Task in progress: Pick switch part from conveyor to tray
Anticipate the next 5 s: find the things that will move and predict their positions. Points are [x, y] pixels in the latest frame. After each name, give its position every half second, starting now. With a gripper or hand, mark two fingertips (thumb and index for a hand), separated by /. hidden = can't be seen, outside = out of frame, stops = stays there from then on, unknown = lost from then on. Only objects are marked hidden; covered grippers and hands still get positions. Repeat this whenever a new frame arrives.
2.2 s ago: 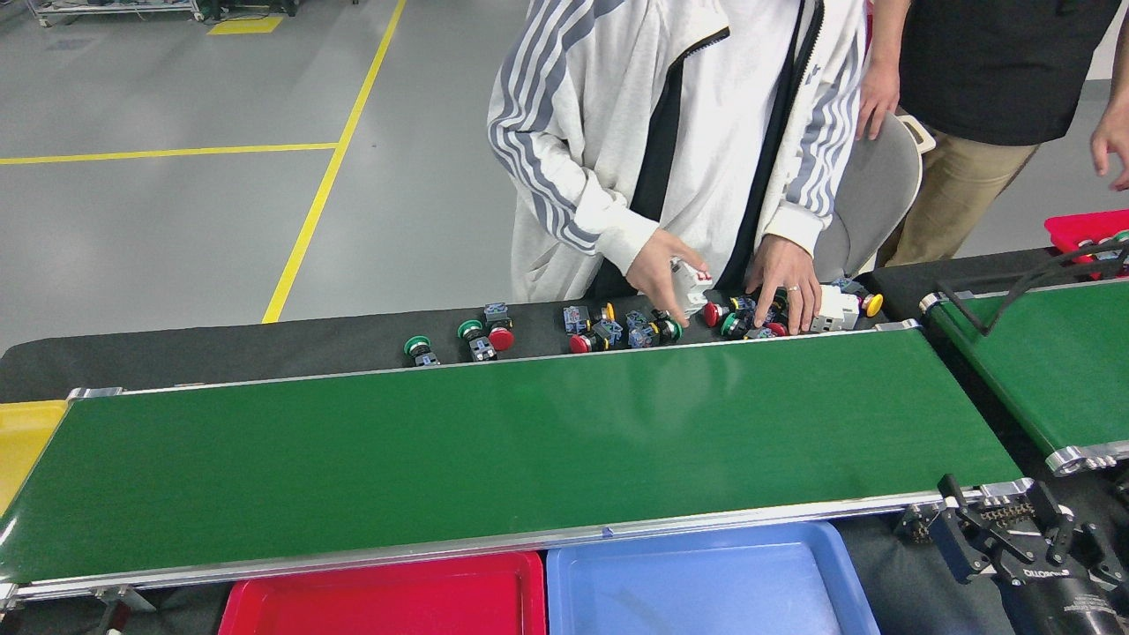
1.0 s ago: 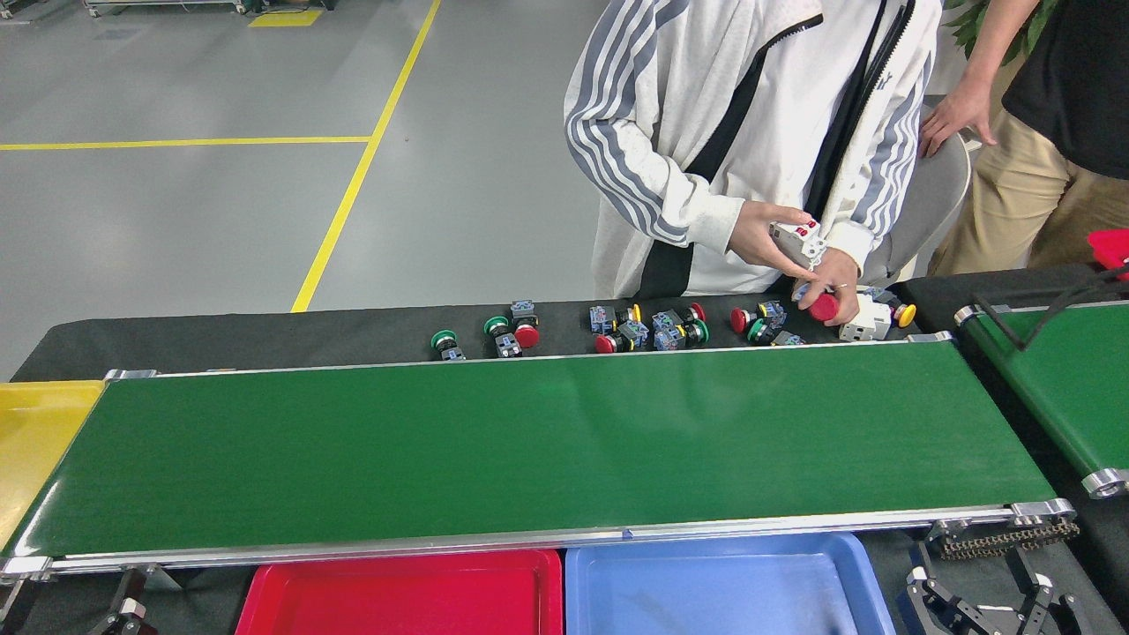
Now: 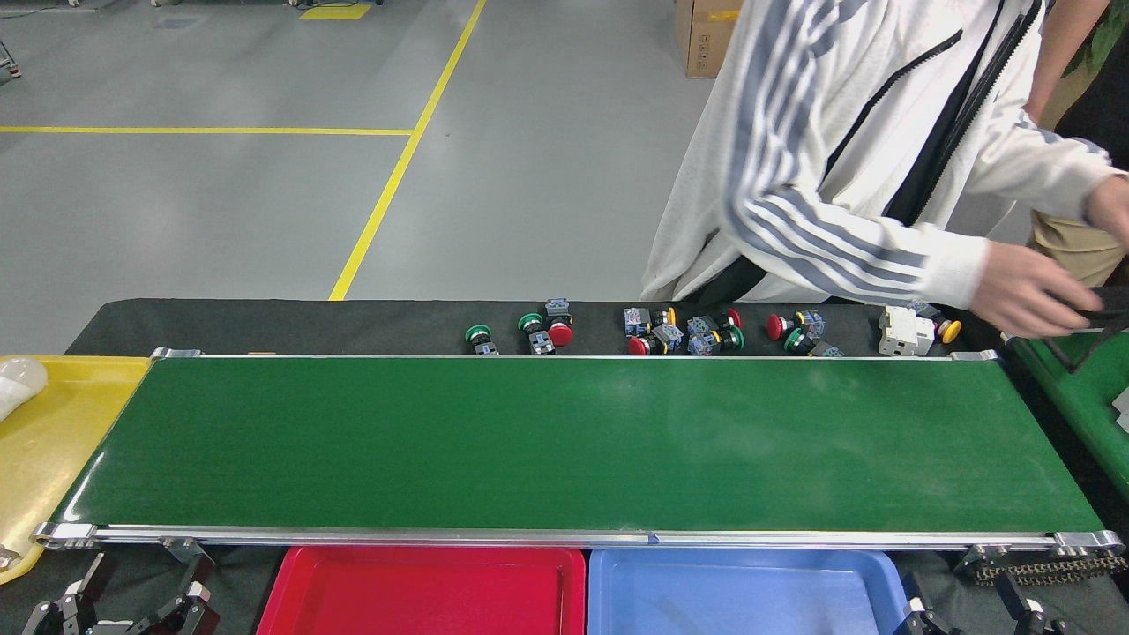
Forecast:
white circuit breaker: [1126, 409] [1092, 410] [1036, 430] [1000, 434] [963, 433] [927, 432] [892, 432] [857, 421] [793, 449] [732, 557] hidden
white circuit breaker: [905, 332] [894, 328] [960, 271] hidden hidden hidden [1116, 410] [1081, 427] [1034, 443] [998, 444] [962, 445]
green push-button switch: hidden [1117, 377] [1074, 396] [1038, 409] [1001, 413] [965, 414] [929, 413] [888, 406] [847, 400] [813, 400] [778, 400]
red push-button switch: hidden hidden [1104, 383] [1078, 394] [1032, 381] [990, 365] [957, 358] [925, 358] [891, 358] [857, 358] [824, 358]
red push-button switch: [796, 326] [788, 326] [867, 275] hidden [1126, 404] [1105, 409] [1075, 426] [1039, 459] [984, 469] [945, 467] [908, 467]
red push-button switch: [656, 340] [651, 340] [646, 340] [646, 340] [645, 340] [653, 334] [776, 303] [1055, 240] hidden [1116, 432] [1084, 449]
green mushroom-head switch: [810, 344] [810, 344] [882, 297] hidden hidden hidden [1078, 462] [1023, 495] [990, 541] [1013, 604] [1029, 616]
hand on the left: [1099, 303]/[1088, 325] [831, 342]/[797, 351] [896, 285]/[875, 312] outside [819, 243]/[822, 273] [751, 288]/[739, 309] [786, 298]/[773, 323] [1051, 206]/[1076, 261] outside [729, 255]/[701, 276] [565, 303]/[510, 321]
hand on the right: [1097, 222]/[1126, 247] [869, 312]/[913, 349] [932, 252]/[981, 294] outside [970, 235]/[981, 289] [844, 265]/[845, 312] [827, 271]/[824, 311] [1115, 203]/[1126, 247] outside [917, 253]/[921, 292] [672, 271]/[658, 307]
robot's left gripper: [127, 561]/[212, 565] [138, 559]/[223, 565] [166, 554]/[248, 564] [147, 561]/[232, 564] [147, 560]/[232, 564] [152, 556]/[236, 560] [153, 555]/[238, 560] [154, 555]/[238, 560] [147, 556]/[232, 560] stops
robot's right gripper: [1005, 578]/[918, 578] [1021, 594]/[933, 587] [1040, 565]/[949, 557] [1048, 533]/[959, 526] [1061, 480]/[973, 474] [969, 461]/[892, 461] [949, 448]/[875, 448] [852, 426]/[844, 427] [791, 413]/[787, 414] [759, 568]/[711, 633] [929, 564]/[846, 556]

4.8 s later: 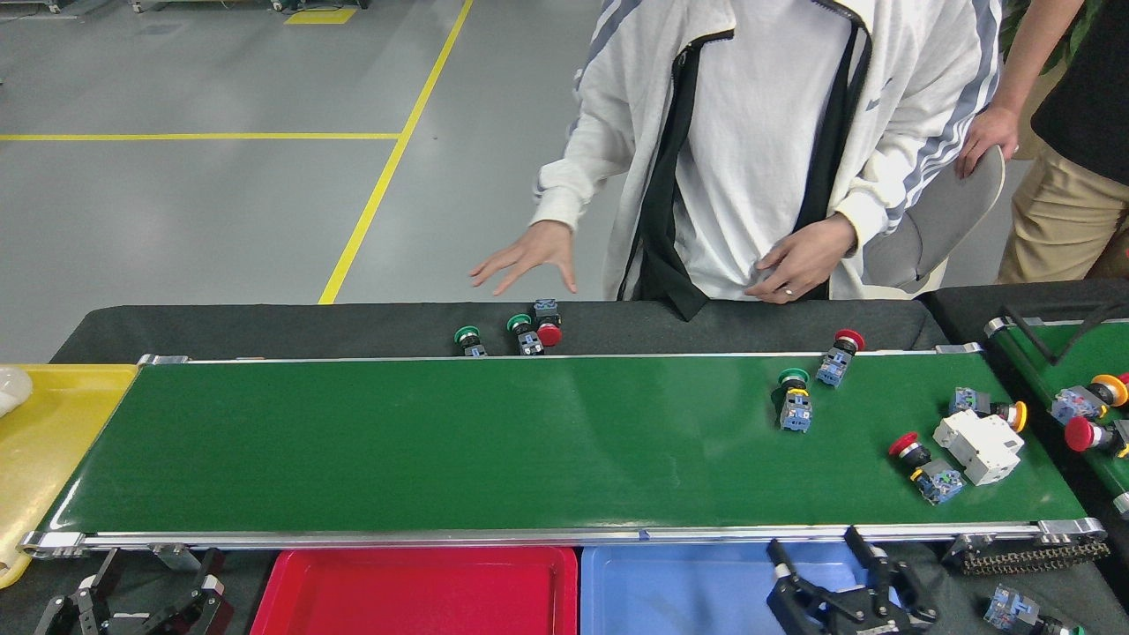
white circuit breaker: [979, 444] [941, 446] [912, 449] [879, 451] [842, 452] [797, 450] [760, 448] [719, 448] [686, 446] [642, 444] [591, 444]
green push-button switch: [794, 400] [759, 400] [730, 402] [699, 401] [662, 399] [513, 498] [441, 613] [420, 629] [418, 628] [414, 628] [402, 630]
red push-button switch: [840, 358] [805, 358] [779, 361] [750, 362] [718, 362] [677, 362] [644, 360] [607, 360] [578, 360] [537, 361] [487, 364]
red push-button switch: [924, 467] [888, 468] [857, 470] [822, 472] [784, 473] [737, 471] [699, 469] [655, 469] [623, 468] [577, 467] [502, 534]
green push-button switch: [524, 335] [539, 332] [651, 297] hidden hidden hidden [1025, 471] [985, 471] [951, 471] [904, 466] [849, 458]
green push-button switch: [469, 344] [513, 336] [642, 302] hidden hidden hidden [1020, 436] [983, 434] [951, 434] [904, 430] [850, 424]
red push-button switch: [1103, 436] [1061, 464] [1030, 473] [997, 477] [960, 480] [913, 476] [874, 473] [830, 473] [796, 471] [750, 468] [697, 465]
green mushroom-head switch: [1030, 616] [1029, 616] [1035, 619] [1037, 622] [1037, 623] hidden [967, 268] [959, 279] hidden [977, 399] [938, 392]
hand on the left: [573, 291]/[494, 293] [560, 316]/[532, 352] [668, 283]/[647, 324] outside [1126, 385]/[1122, 422] [1122, 517]/[1109, 540] [986, 281]/[978, 310] [967, 276]/[959, 297] [1109, 290]/[1105, 325] [1040, 211]/[1032, 237] [932, 246]/[924, 264]
hand on the right: [759, 265]/[746, 291] [577, 278]/[561, 326] [672, 264]/[658, 322] outside outside [1029, 288]/[1046, 295] [996, 308]/[1022, 304] [990, 309]/[1020, 302] [985, 307]/[1013, 302] [974, 303]/[1001, 298] [949, 295]/[976, 290]
robot's left gripper: [139, 557]/[225, 560] [144, 556]/[230, 560] [145, 555]/[231, 559] [142, 547]/[228, 552] [142, 547]/[227, 553] [139, 553]/[225, 558] [144, 540]/[229, 547] [391, 410]/[455, 452] [485, 363]/[542, 393] [482, 368]/[539, 393] [450, 378]/[509, 395]
robot's right gripper: [849, 533]/[778, 547] [906, 493]/[822, 489] [773, 432]/[701, 433] [719, 398]/[670, 400] [667, 397]/[666, 397] [565, 462]/[507, 518] [585, 473]/[522, 525] [772, 516]/[691, 517] [674, 468]/[599, 479] [575, 466]/[569, 468] [527, 492]/[524, 494]

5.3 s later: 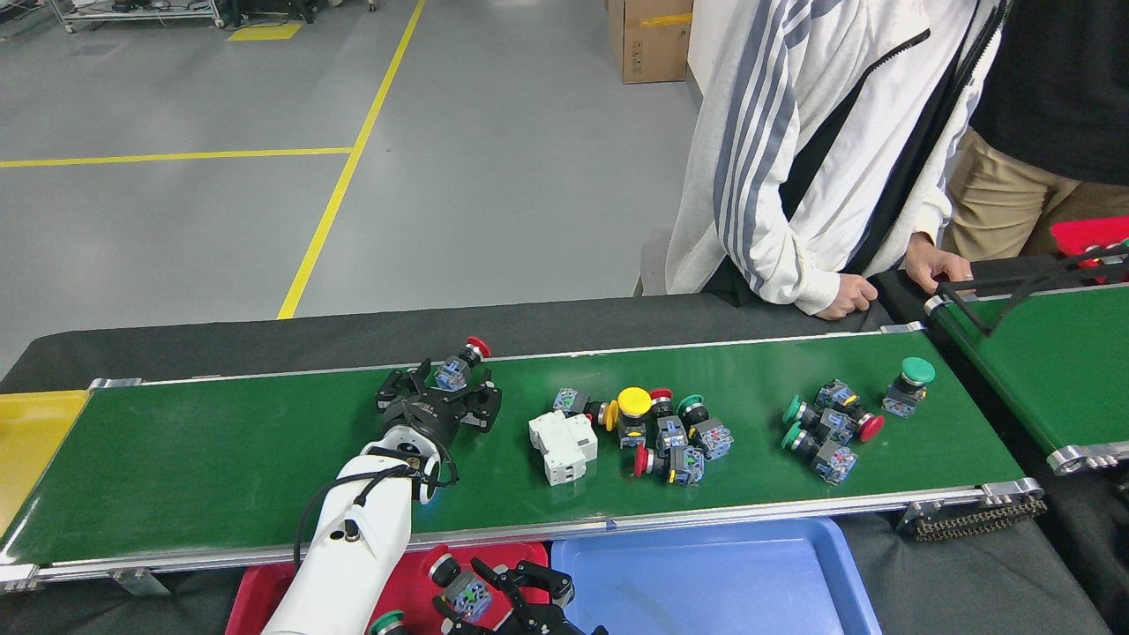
white circuit breaker: [563, 444] [532, 448] [505, 451] [479, 452] [446, 452] [411, 452] [376, 452] [339, 452] [308, 449] [310, 445] [433, 492]
green push-button switch: [393, 631] [398, 631] [405, 629] [419, 624] [423, 623] [423, 622] [423, 620] [423, 619] [421, 620] [414, 622] [407, 624]
red push-button switch: [459, 365] [427, 372] [399, 471] [382, 621] hidden hidden hidden hidden hidden hidden hidden
red push-button switch: [457, 584] [468, 616] [475, 617] [485, 616] [488, 616] [489, 616] [488, 614] [487, 614] [485, 615] [493, 602] [499, 593]
green push-button switch: [819, 453] [791, 459] [766, 467] [741, 475] [707, 475] [673, 470] [632, 447] [591, 439] [509, 522] [451, 591] [434, 613]
green push-button switch: [820, 420] [792, 425] [769, 432] [746, 438] [714, 440] [679, 438] [638, 416] [591, 404] [497, 479] hidden hidden
red push-button switch: [669, 464] [638, 468] [610, 473] [583, 478] [547, 478] [510, 478] [473, 477] [435, 476] [390, 476] [370, 485] [346, 495]
green mushroom-head switch: [909, 386] [883, 392] [863, 400] [844, 408] [814, 410] [778, 411] [740, 411] [703, 411] [666, 411] [625, 412] [587, 414]
hand on the left: [875, 293]/[866, 309] [883, 294]/[874, 310] [899, 296]/[891, 314] [922, 304]/[913, 320] [929, 306]/[919, 322] [929, 307]/[918, 323] [927, 306]/[916, 322] [925, 305]/[914, 321] [921, 304]/[911, 320] stops
hand on the right: [933, 289]/[960, 286] [941, 292]/[968, 287] [958, 296]/[985, 291] [983, 305]/[1009, 300] [990, 308]/[1017, 303] [990, 309]/[1018, 303] [987, 308]/[1016, 302] [986, 307]/[1013, 302] [981, 306]/[1008, 299] stops
robot's left gripper: [450, 369]/[487, 377] [468, 370]/[471, 371] [410, 531]/[420, 541] [326, 568]/[392, 612] [175, 579]/[263, 576] [278, 512]/[359, 518] [297, 487]/[372, 490] [311, 457]/[382, 459] [318, 437]/[330, 436] [338, 448]/[343, 448] [396, 493]/[403, 495]
robot's right gripper: [497, 557]/[434, 623] [736, 527]/[660, 552] [923, 556]/[836, 548] [894, 541]/[809, 540] [796, 488]/[720, 507] [732, 471]/[663, 494] [682, 427]/[618, 447] [594, 424]/[593, 424] [527, 473]/[526, 474] [476, 550]/[421, 630] [827, 495]/[747, 495]

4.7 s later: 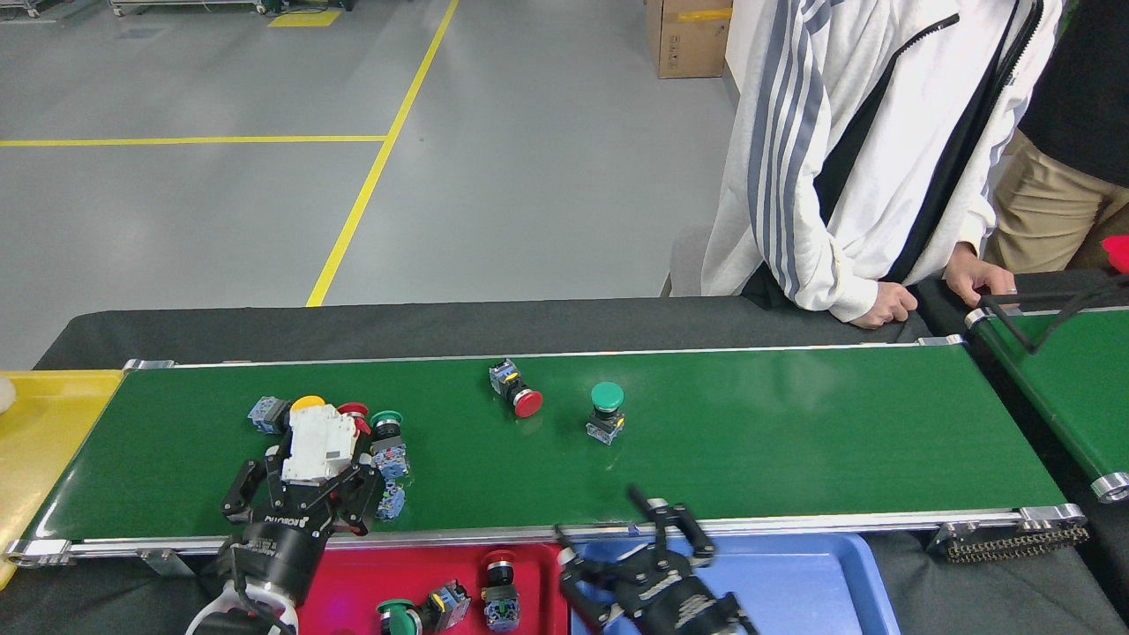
white circuit breaker: [319, 443] [534, 536] [647, 580] [643, 593] stops
red push-button switch: [367, 492] [328, 497] [286, 503] [257, 501] [219, 501] [180, 502] [148, 494] [177, 500] [300, 584] [326, 628] [312, 633]
green mushroom-head switch: [605, 413] [571, 414] [533, 416] [505, 418] [469, 419] [432, 421] [396, 422] [360, 423] [324, 425] [286, 427] [247, 430]
robot's left gripper: [339, 429]/[346, 429] [542, 527]/[549, 532] [634, 540]/[704, 605] [297, 512]/[376, 522] [132, 570]/[218, 569] [145, 520]/[222, 518] [137, 499]/[203, 489] [192, 495]/[198, 495] [318, 595]/outside [205, 578]/[281, 598] [154, 505]/[234, 510]
robot's right gripper: [598, 497]/[532, 546] [959, 519]/[869, 506] [980, 506]/[893, 502] [981, 501]/[893, 499] [977, 497]/[889, 495] [971, 491]/[884, 492] [970, 491]/[883, 492] [970, 492]/[883, 493] [973, 492]/[886, 493] [972, 500]/[885, 501] [972, 510]/[884, 511]

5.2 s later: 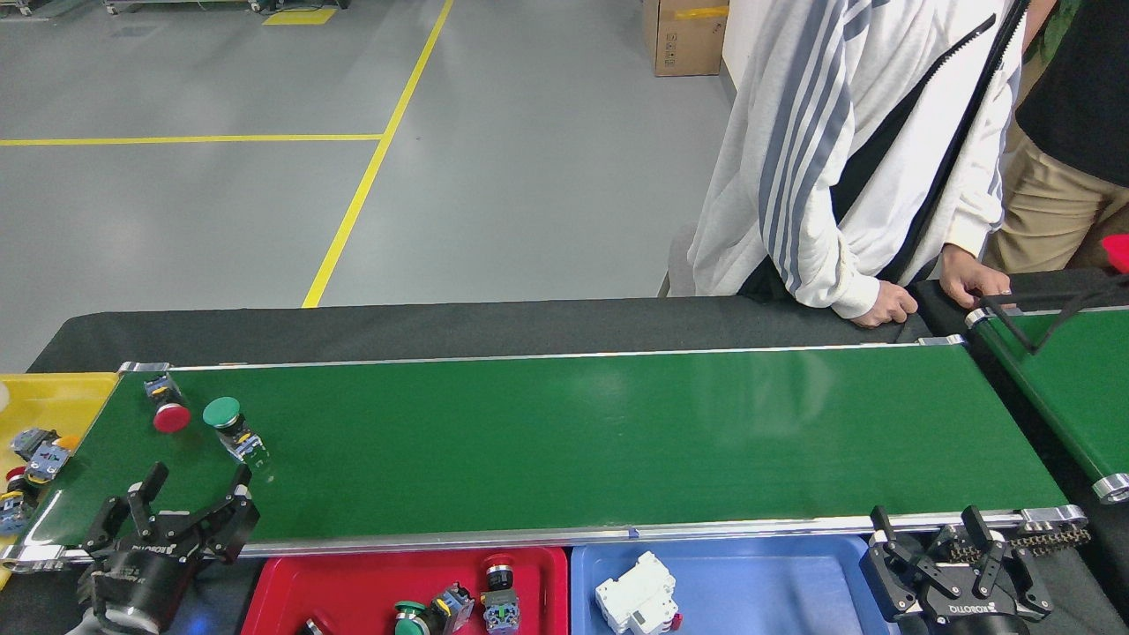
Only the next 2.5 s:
green mushroom-head switch: [233, 430] [195, 432] [177, 450] [276, 546] hidden hidden
robot's left gripper: [179, 471]/[254, 476] [181, 434]/[250, 429] [207, 429]/[211, 428] [296, 489]/[304, 493] [375, 572]/[435, 622] [155, 574]/[237, 589]

